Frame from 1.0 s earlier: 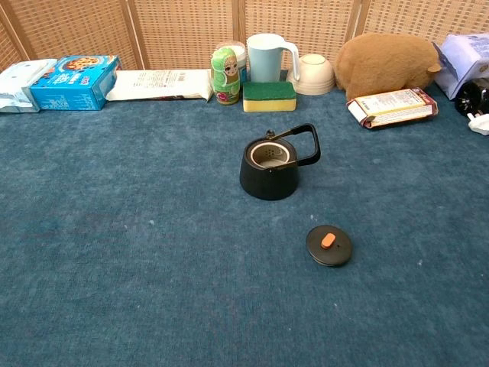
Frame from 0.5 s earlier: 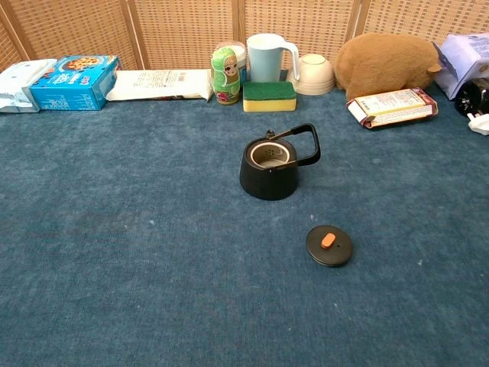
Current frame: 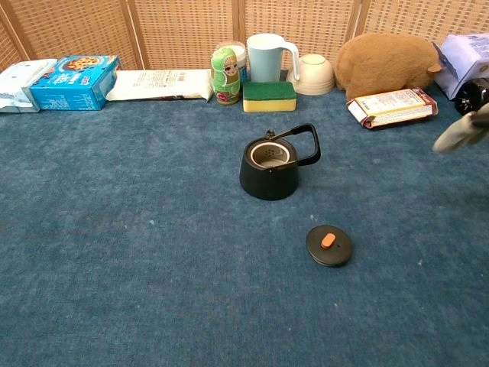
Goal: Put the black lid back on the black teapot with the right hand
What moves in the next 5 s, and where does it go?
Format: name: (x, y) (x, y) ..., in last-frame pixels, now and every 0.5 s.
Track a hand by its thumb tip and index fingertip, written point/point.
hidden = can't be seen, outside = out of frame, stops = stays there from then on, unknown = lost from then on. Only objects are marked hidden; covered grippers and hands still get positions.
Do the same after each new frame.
black lid with orange knob: (329, 245) (329, 245) (329, 245) (329, 245) (329, 245) (329, 244) (328, 239) (347, 205) (353, 135) (317, 113) (282, 123)
right robot hand: (487, 226)/(437, 150) (419, 271)/(363, 203) (377, 270)/(334, 206) (358, 271)/(323, 213) (348, 271)/(317, 217) (340, 269)/(316, 223) (338, 262)/(316, 219) (357, 228)/(334, 183) (362, 155)/(342, 114) (324, 131)/(309, 95) (289, 139)/(277, 105)

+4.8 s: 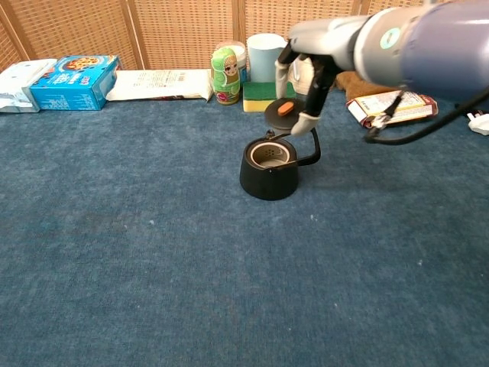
black lid with orange knob: (287, 116) (276, 133) (270, 145) (271, 149) (271, 151) (271, 151) (271, 151) (271, 152) stops
right robot hand: (293, 132)/(280, 98) (281, 149)/(271, 116) (275, 160)/(266, 129) (276, 163)/(264, 127) (271, 163)/(253, 118) (265, 122)/(248, 74) (265, 131)/(251, 83) (268, 137)/(255, 90) (264, 138)/(251, 91) outside outside

